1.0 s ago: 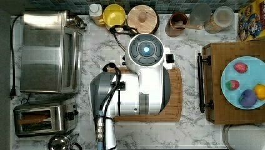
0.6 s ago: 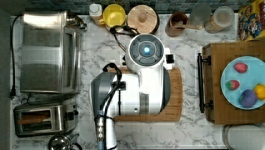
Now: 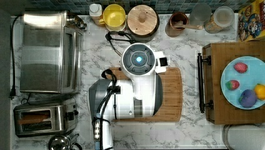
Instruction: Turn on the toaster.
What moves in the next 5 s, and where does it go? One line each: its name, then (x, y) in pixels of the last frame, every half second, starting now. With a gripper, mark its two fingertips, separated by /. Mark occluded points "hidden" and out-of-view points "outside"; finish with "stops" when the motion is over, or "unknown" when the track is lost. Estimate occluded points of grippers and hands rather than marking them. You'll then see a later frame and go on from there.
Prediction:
gripper: (137, 71)/(134, 69) (118, 87)/(114, 86) (99, 108)/(95, 108) (89, 119)/(86, 119) (76, 117)/(72, 118) (75, 118)/(71, 118) (74, 116)/(70, 117) (76, 116)/(72, 116) (75, 115)/(72, 115) (76, 113)/(73, 114) (77, 112)/(74, 112)

